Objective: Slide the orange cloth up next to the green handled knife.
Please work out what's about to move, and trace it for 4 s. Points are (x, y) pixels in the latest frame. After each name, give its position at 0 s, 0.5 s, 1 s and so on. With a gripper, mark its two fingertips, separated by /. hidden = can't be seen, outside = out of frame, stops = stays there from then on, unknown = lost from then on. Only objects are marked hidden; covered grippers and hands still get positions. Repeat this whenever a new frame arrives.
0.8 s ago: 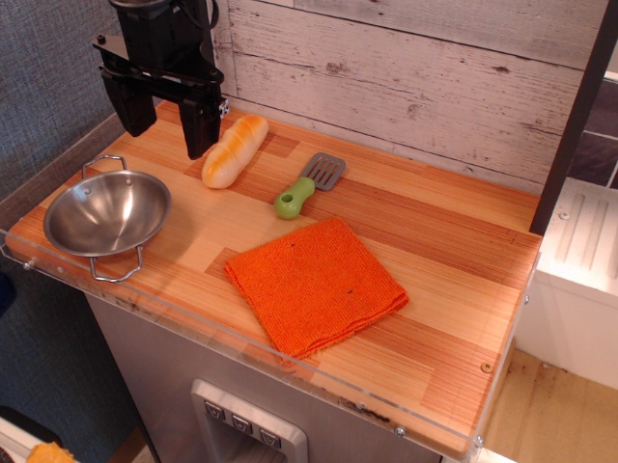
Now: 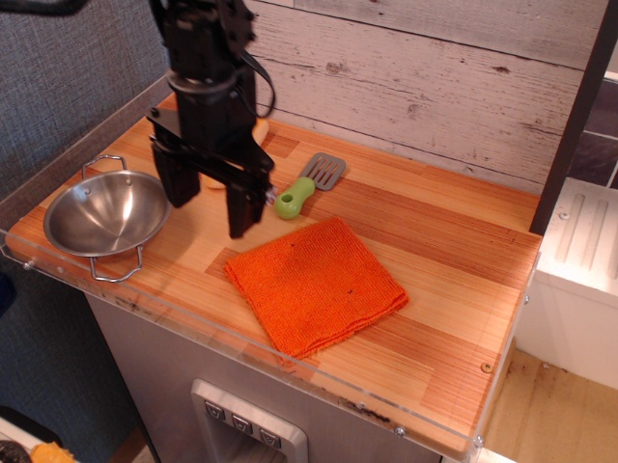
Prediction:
orange cloth: (315, 286) (315, 286) (315, 286) (316, 285) (351, 247) (387, 209) (397, 209) (412, 218) (427, 228)
black robot gripper: (183, 202)/(238, 234) (230, 229)/(281, 270) (260, 267)/(305, 312) (273, 283)/(314, 327) (309, 243)/(346, 285) (347, 202)/(379, 242) (339, 184)/(375, 222) (311, 148)/(358, 182) (283, 113)/(341, 142)

